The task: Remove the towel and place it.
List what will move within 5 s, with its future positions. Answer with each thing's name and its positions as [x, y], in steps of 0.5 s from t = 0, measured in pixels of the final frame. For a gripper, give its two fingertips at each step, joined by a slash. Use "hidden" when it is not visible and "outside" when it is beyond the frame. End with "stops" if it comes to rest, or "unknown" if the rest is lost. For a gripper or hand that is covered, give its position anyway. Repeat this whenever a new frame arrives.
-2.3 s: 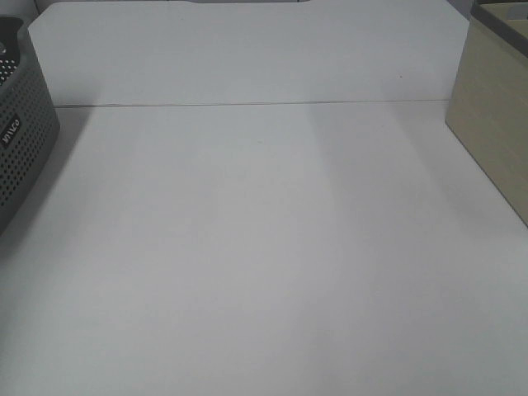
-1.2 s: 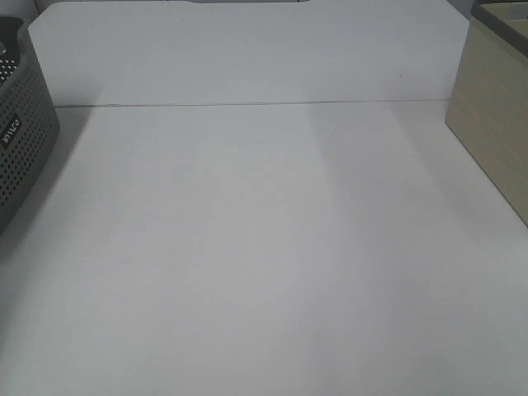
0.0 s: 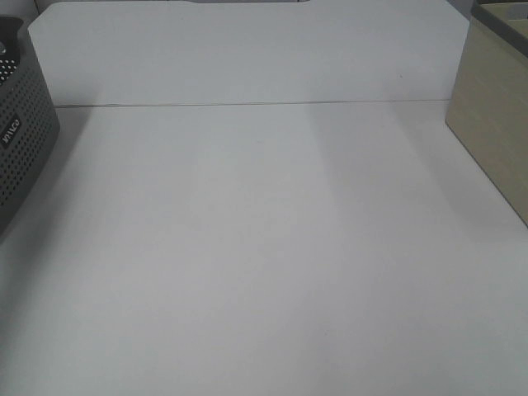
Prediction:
blue towel: hidden [8, 55] [19, 46] [72, 46] [119, 61] [133, 75] [142, 88] [148, 95] [140, 98] [139, 102] [146, 102]
right gripper: outside outside outside [491, 152]/[497, 135] [420, 126]/[446, 99] [350, 145]/[373, 117] [280, 172]/[298, 144] [234, 174]/[249, 147] [201, 180]/[214, 150] [181, 210]/[198, 171] [191, 233]/[208, 193]

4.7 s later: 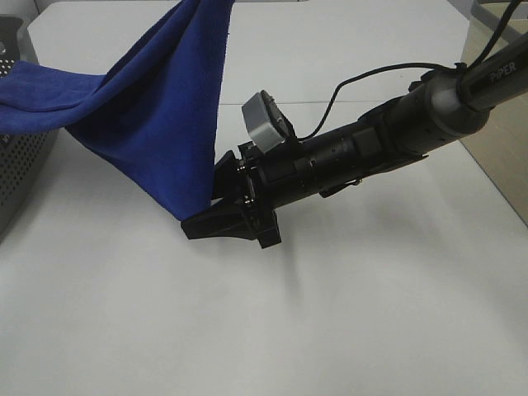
blue towel: [144, 104] [148, 101] [147, 101] [144, 104] [140, 108] [135, 106] [165, 69] [230, 66] [326, 91] [263, 105] [311, 110]
right gripper: [183, 229]/[206, 183] [198, 236]/[209, 202] [201, 227]/[213, 197] [204, 209]/[218, 182] [207, 195]/[220, 175] [217, 178]/[225, 171] [290, 117]/[295, 107] outside outside outside outside

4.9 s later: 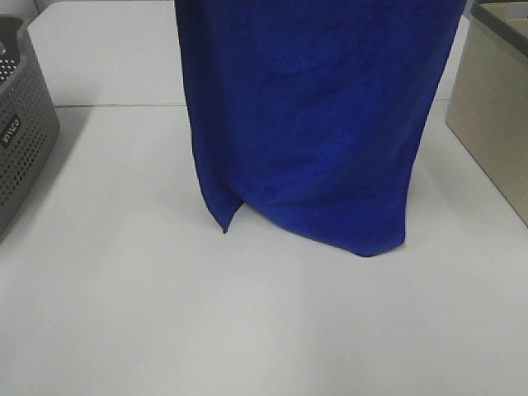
blue towel: [314, 112] [296, 97] [278, 81] [302, 104] [256, 120] [259, 35] [258, 68] [256, 108] [247, 153] [240, 192] [236, 235]
left gripper: outside outside outside outside outside outside outside [85, 89]/[83, 74] [51, 160]/[59, 145] [40, 253]/[46, 243] [28, 320]/[35, 308]
right gripper: outside outside outside outside outside outside outside [419, 95]/[420, 82] [416, 167]/[417, 154] [421, 243]/[420, 230] [435, 320]/[432, 305]

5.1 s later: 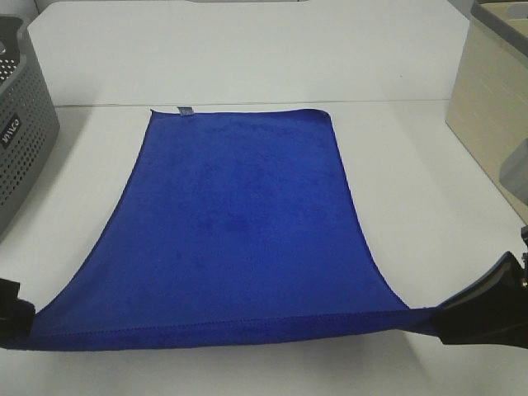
blue towel: [236, 241] [236, 263] [238, 276] stops
left gripper: [26, 328]/[34, 317] [29, 366]/[36, 354] [26, 390]/[31, 382] outside outside outside outside [86, 240]/[90, 220] [41, 70]/[42, 51] outside outside
right gripper: [436, 330]/[434, 315] [456, 365]/[454, 350] [462, 394]/[465, 380] outside outside outside outside [464, 188]/[487, 159] [487, 53]/[489, 38] outside outside

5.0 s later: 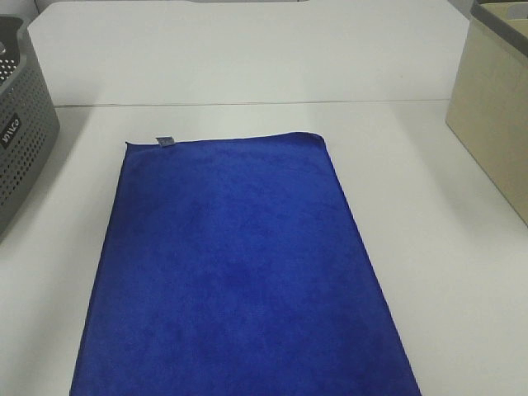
left gripper: outside [48, 34]/[115, 34] [66, 57]/[130, 65] [78, 91]/[137, 97] [90, 126]/[144, 129] [101, 156]/[150, 157] [109, 161]/[156, 157] [120, 160]/[165, 156] [133, 160]/[169, 155] [158, 161]/[172, 138] [163, 160]/[181, 140]
right gripper: outside outside [371, 53]/[378, 23] [352, 79]/[357, 57] [334, 105]/[335, 90] [318, 126]/[318, 117] [314, 138]/[313, 129] [298, 149]/[298, 140] [294, 147]/[293, 136] [306, 142]/[301, 123] [307, 139]/[299, 121]

